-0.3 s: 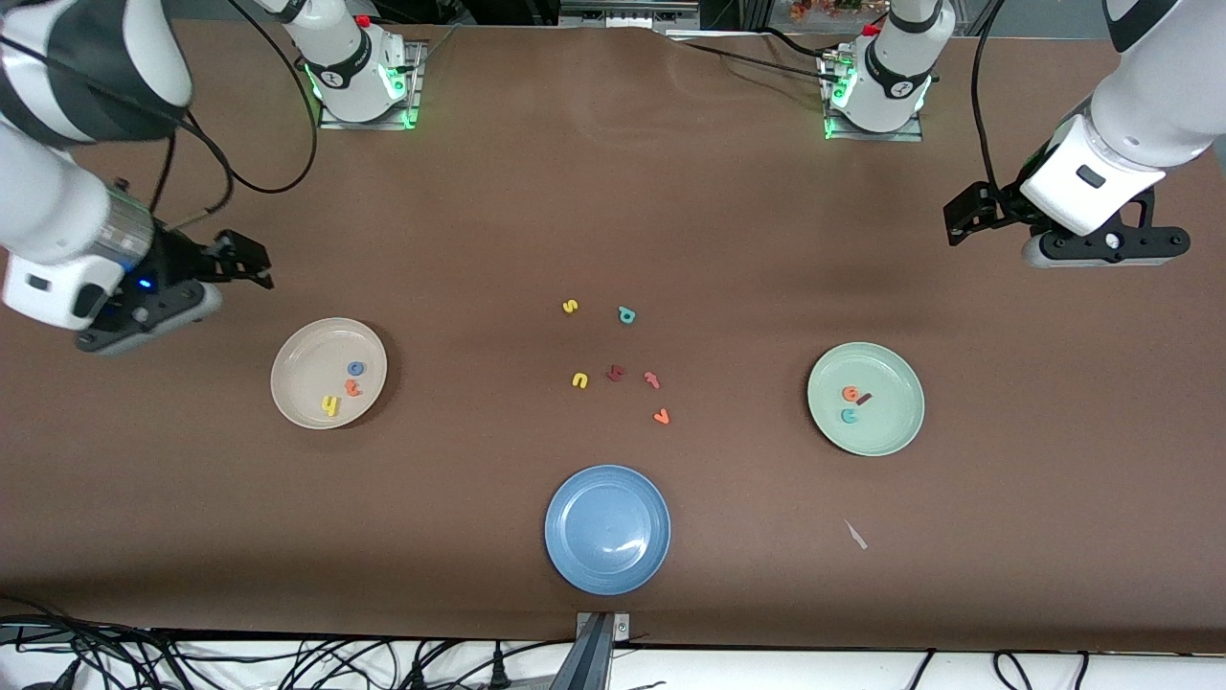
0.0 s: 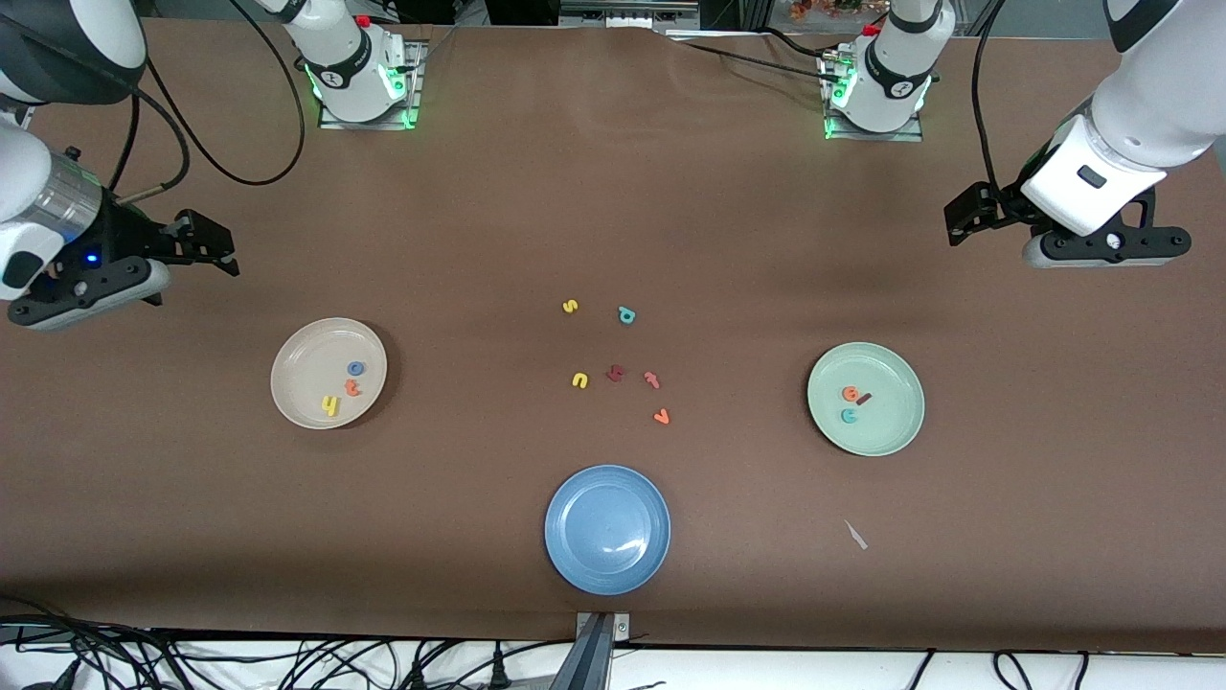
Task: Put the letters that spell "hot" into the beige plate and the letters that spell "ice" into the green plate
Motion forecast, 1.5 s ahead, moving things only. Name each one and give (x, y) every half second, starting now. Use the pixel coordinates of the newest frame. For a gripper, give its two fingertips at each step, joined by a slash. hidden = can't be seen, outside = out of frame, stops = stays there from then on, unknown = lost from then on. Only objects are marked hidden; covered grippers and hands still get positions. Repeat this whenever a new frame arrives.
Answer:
robot's right gripper: (160, 297)/(231, 271) (135, 266)/(211, 257) (99, 251)/(176, 250) (96, 253)/(172, 253)

